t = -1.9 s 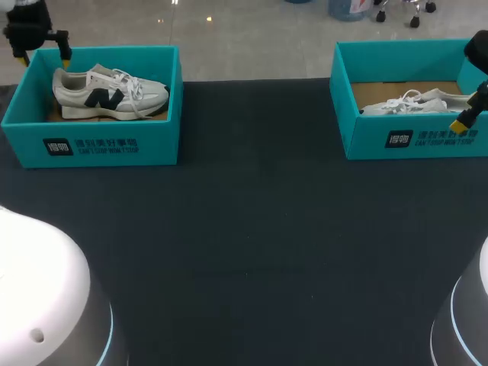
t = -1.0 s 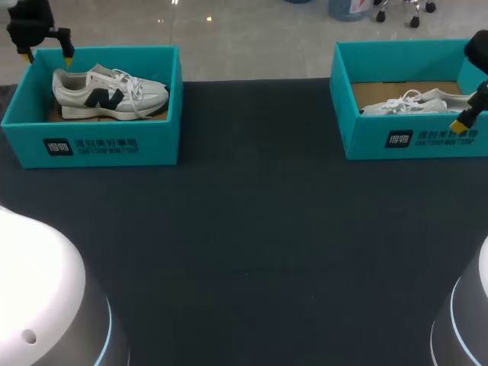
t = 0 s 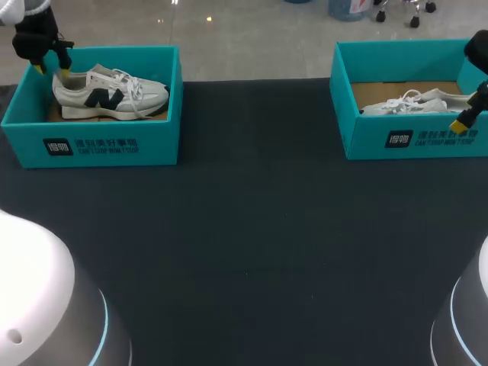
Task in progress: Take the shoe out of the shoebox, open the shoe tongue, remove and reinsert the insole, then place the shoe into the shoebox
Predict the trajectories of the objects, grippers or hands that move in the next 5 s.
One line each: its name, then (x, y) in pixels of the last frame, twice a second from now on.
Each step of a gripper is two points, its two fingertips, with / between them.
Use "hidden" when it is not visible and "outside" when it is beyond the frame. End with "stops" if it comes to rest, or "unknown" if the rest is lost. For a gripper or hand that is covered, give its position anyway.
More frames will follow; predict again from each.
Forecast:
white sneaker with black logo: (110, 95) (110, 95) (110, 95) (110, 93) (110, 91) (103, 72) (93, 46) (83, 20) (89, 17) (99, 20) (109, 22)
robot's left gripper: (64, 75)/(45, 73) (67, 82)/(47, 81) (70, 90)/(49, 89) (69, 96)/(54, 95) (63, 96)/(57, 95) (55, 81)/(50, 80) (40, 51)/(34, 50) (27, 22)/(21, 22) (22, 17)/(16, 16) (27, 17)/(20, 16) (49, 25)/(43, 24)

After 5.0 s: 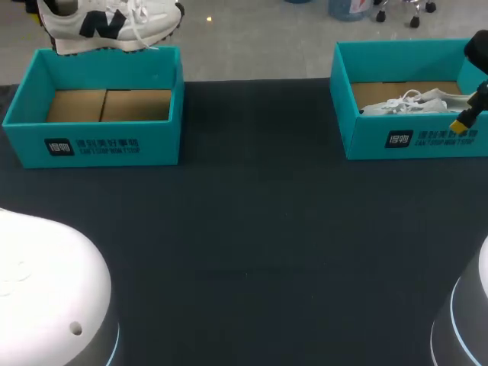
white sneaker with black logo: (109, 22) (136, 38) (163, 55) (190, 71) (212, 98) (234, 124) (237, 130) (241, 139) (248, 156) (252, 171) (257, 188)
robot's left gripper: (49, 25)/(43, 24) (62, 38)/(55, 36) (85, 52)/(77, 50) (119, 69)/(111, 67) (156, 94)/(149, 92) (164, 119)/(157, 117) (163, 120)/(155, 118) (164, 123)/(157, 121) (172, 148)/(165, 146) (172, 149)/(164, 147) (184, 173)/(177, 171)

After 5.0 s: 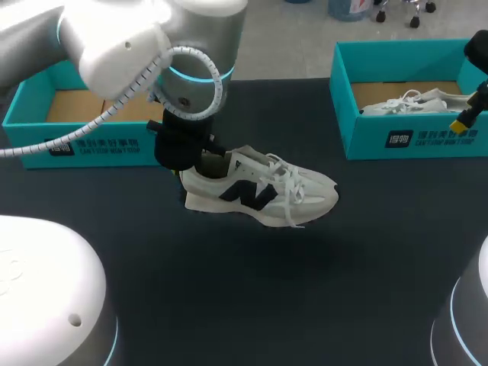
white sneaker with black logo: (257, 188) (260, 221) (263, 231) stops
robot's left gripper: (184, 173)/(177, 171) (194, 202)/(187, 199) (199, 216)/(193, 213) (218, 205)/(185, 198) (200, 180)/(160, 189) (191, 175)/(153, 193) (168, 177)/(137, 205) (145, 183)/(125, 218) (136, 193)/(127, 230) (133, 204)/(129, 240) (133, 198)/(129, 234)

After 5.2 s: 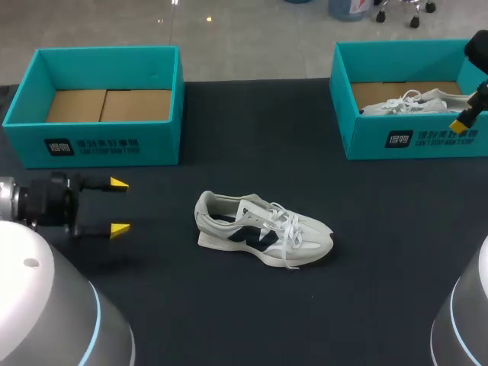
robot's left gripper: (127, 192)/(128, 226) (125, 199)/(127, 233) (129, 208)/(131, 240) (128, 208)/(130, 240) (140, 206)/(140, 239) (167, 199)/(161, 231) (189, 197)/(180, 227) (206, 201)/(195, 230) (213, 205)/(200, 234) (217, 209)/(206, 239) (224, 210)/(214, 240)

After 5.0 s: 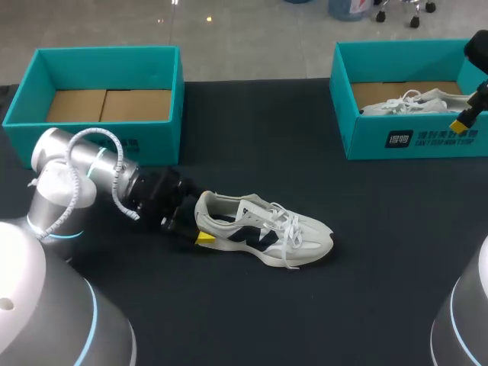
white sneaker with black logo: (263, 231) (264, 231) (258, 223) (244, 218) stops
robot's left gripper: (224, 210)/(214, 240) (227, 214)/(218, 240) (220, 209)/(214, 236) (203, 208)/(201, 236) stops
robot's right gripper: (454, 130)/(469, 108) (454, 130)/(469, 108) (454, 130)/(469, 108) (454, 130)/(469, 108) (454, 130)/(469, 108) (454, 130)/(469, 108) (434, 122)/(456, 100) (394, 119)/(424, 99) (389, 113)/(422, 96) (340, 130)/(383, 115) (303, 159)/(343, 139)

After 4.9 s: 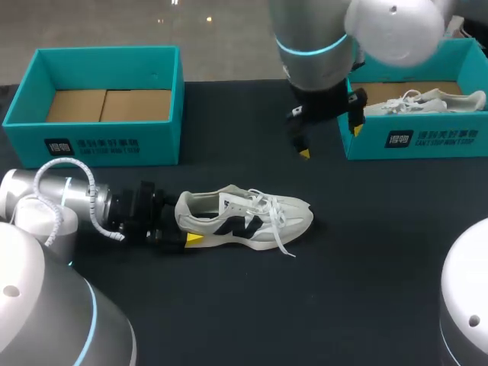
robot's right gripper: (310, 153)/(351, 135) (284, 172)/(321, 150) (280, 171)/(317, 149) (247, 188)/(285, 171) (215, 199)/(255, 188) (218, 206)/(251, 197) (234, 199)/(249, 196) (258, 189)/(259, 188) (292, 191)/(293, 191) (302, 206)/(303, 206) (286, 197)/(310, 194)

